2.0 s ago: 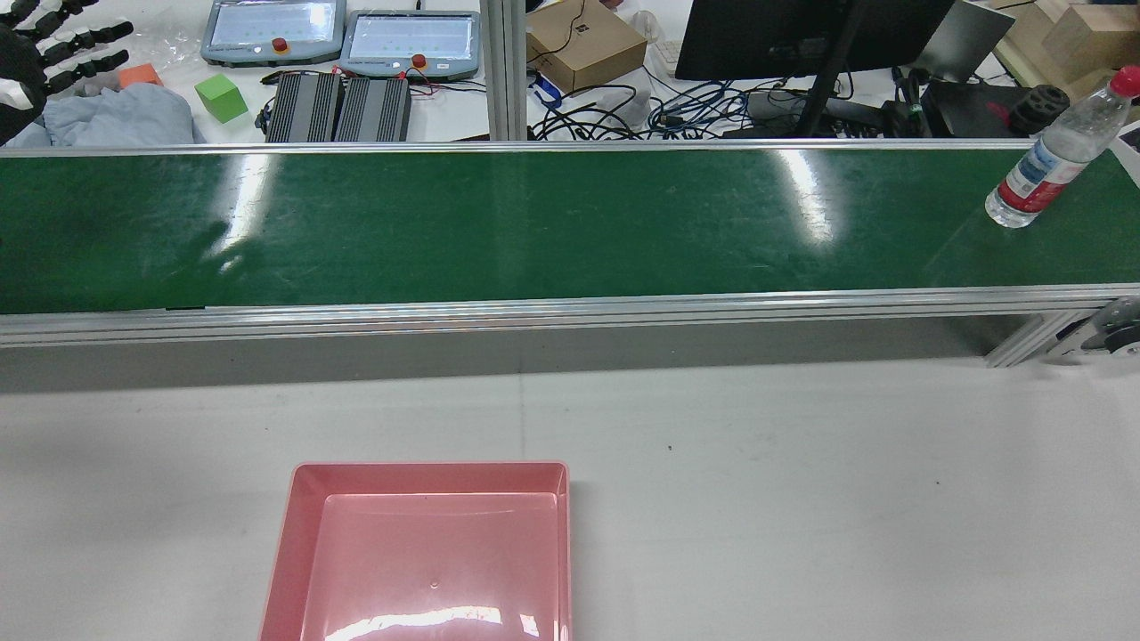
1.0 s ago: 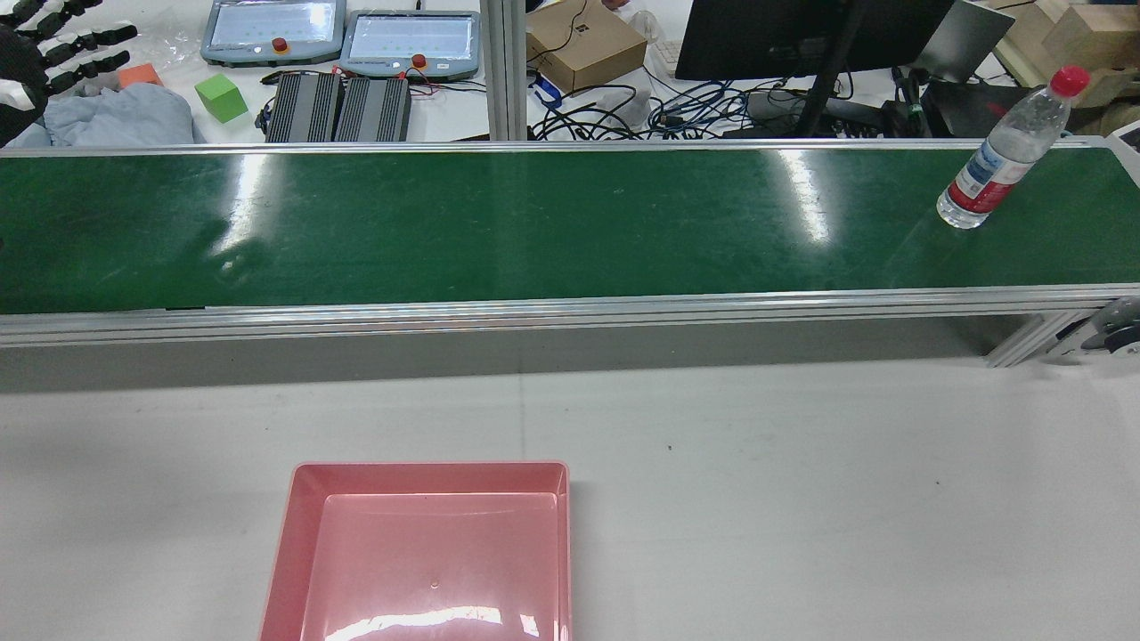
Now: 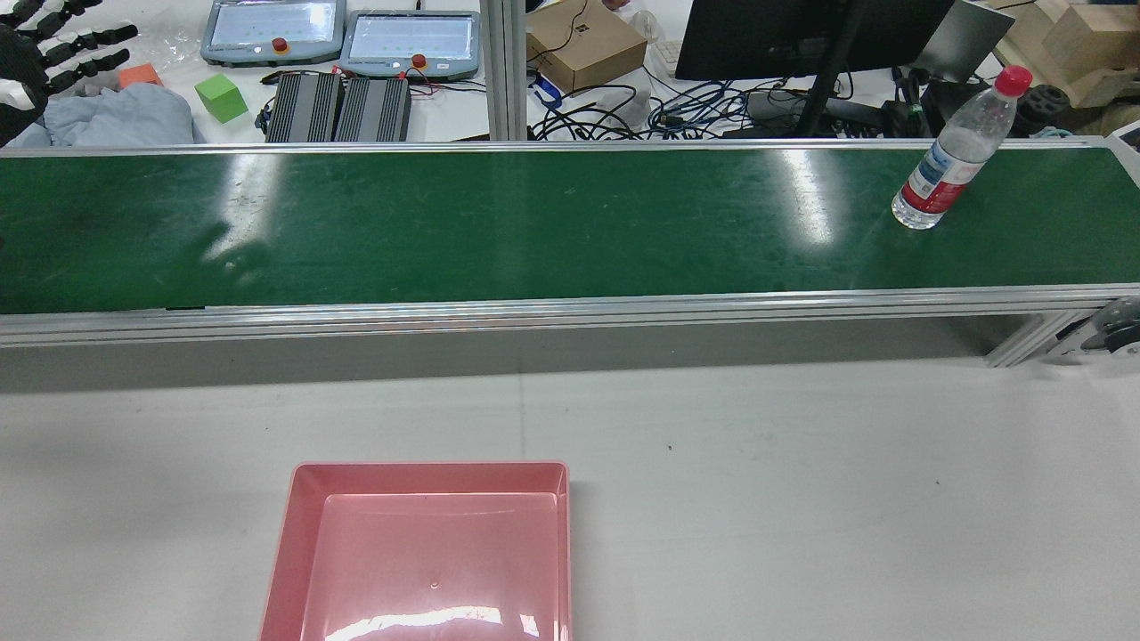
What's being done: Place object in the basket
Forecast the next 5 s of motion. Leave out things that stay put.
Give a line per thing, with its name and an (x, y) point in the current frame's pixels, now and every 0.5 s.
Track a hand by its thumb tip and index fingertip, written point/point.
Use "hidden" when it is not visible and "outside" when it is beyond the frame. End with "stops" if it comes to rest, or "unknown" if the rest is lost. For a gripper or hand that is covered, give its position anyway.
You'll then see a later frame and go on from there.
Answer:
clear plastic bottle with red cap: (957, 153) (942, 153) (897, 153) (882, 153) (857, 153) (825, 153) (799, 153) (772, 153) (742, 154) (715, 155) (695, 155)

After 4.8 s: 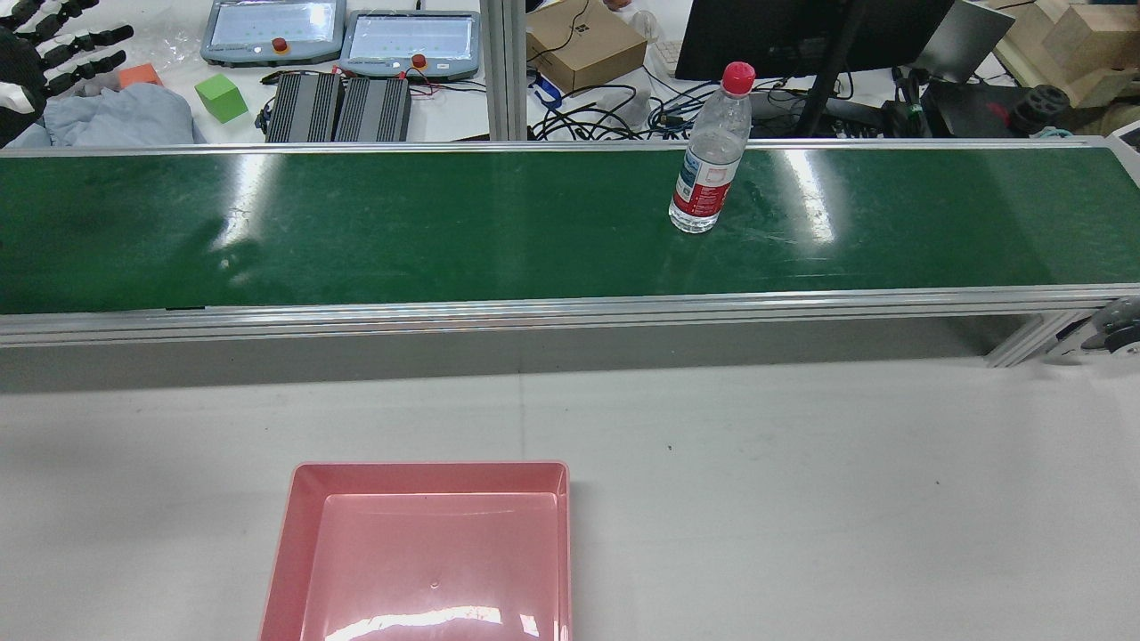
clear plastic bottle with red cap: (711, 155) (670, 155) (635, 155) (613, 155) (579, 155) (548, 155) (529, 155) (500, 155) (465, 155) (430, 155) (400, 155)
five-fingered robot hand: (30, 109)/(59, 0) (64, 115)/(117, 4) (110, 115)/(171, 4) (148, 114)/(195, 4) (174, 129)/(212, 16) (198, 143)/(230, 27) (215, 155)/(246, 36) (234, 161)/(271, 55) (248, 162)/(289, 64) (240, 150)/(280, 39) (238, 147)/(277, 31)

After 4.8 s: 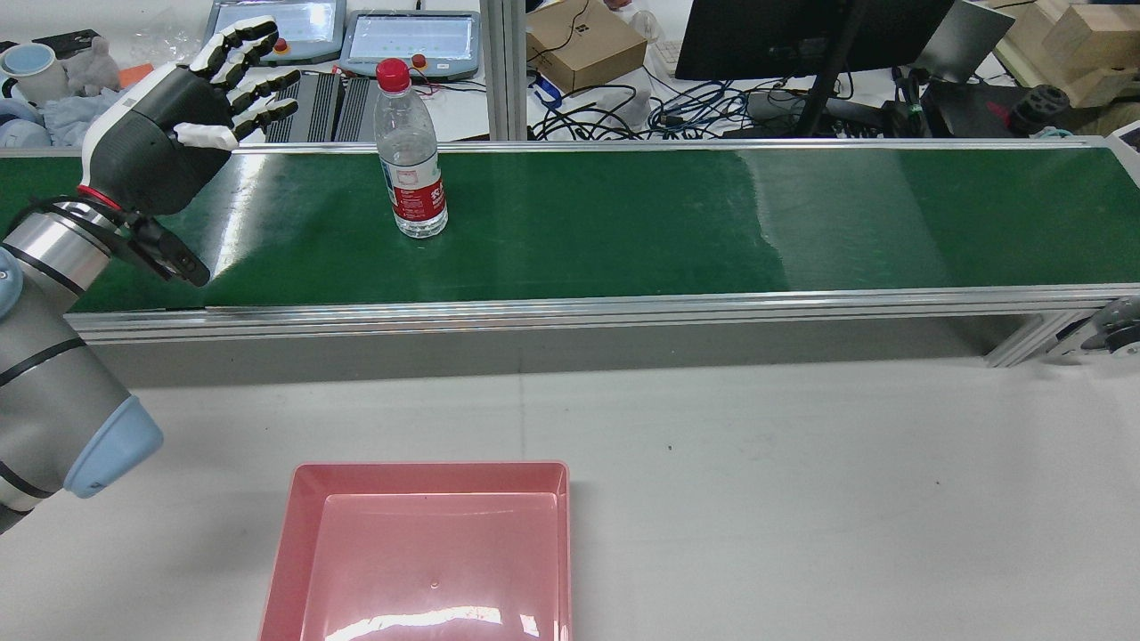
clear plastic bottle with red cap: (410, 155) (384, 155) (359, 155) (332, 155) (298, 155) (263, 155) (235, 151) (229, 140) (254, 186) (326, 318) (370, 394)
five-fingered robot hand: (235, 142)/(274, 25) (243, 154)/(282, 40) (251, 166)/(289, 56) (257, 176)/(295, 70) (249, 171)/(287, 75) (241, 167)/(279, 80) (232, 162)/(271, 79) (223, 156)/(269, 61) (245, 210)/(311, 100) (323, 349)/(403, 239) (372, 430)/(451, 315)

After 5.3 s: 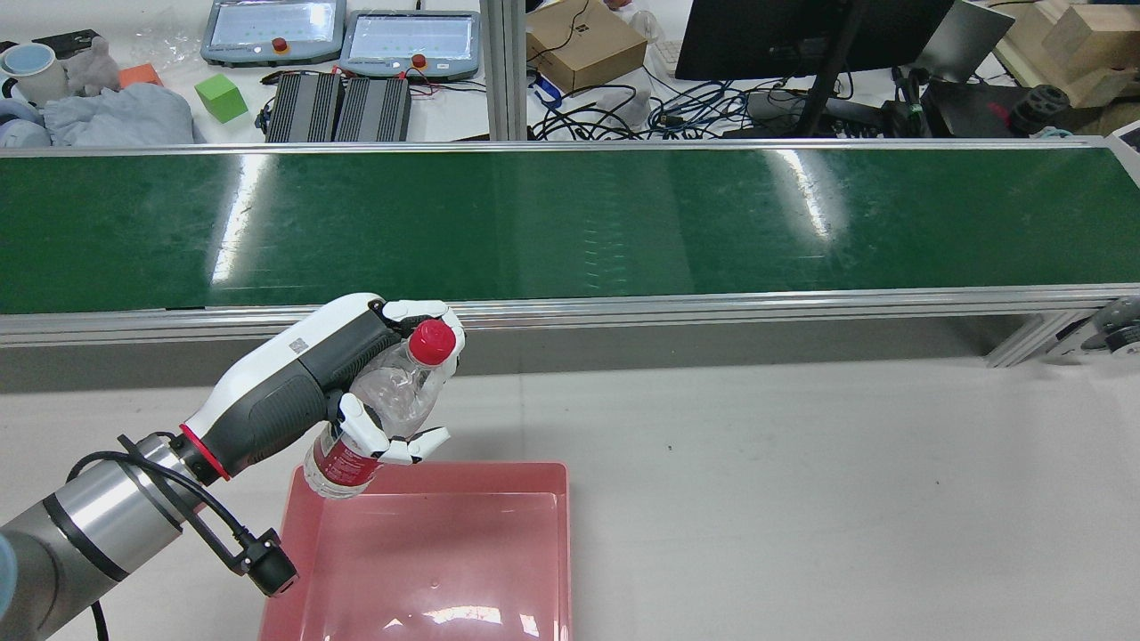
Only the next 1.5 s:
clear plastic bottle with red cap: (378, 413) (374, 446) (415, 523) (456, 600)
five-fingered robot hand: (379, 449)/(458, 329) (413, 479)/(481, 341) (413, 486)/(478, 311) (413, 492)/(474, 281)

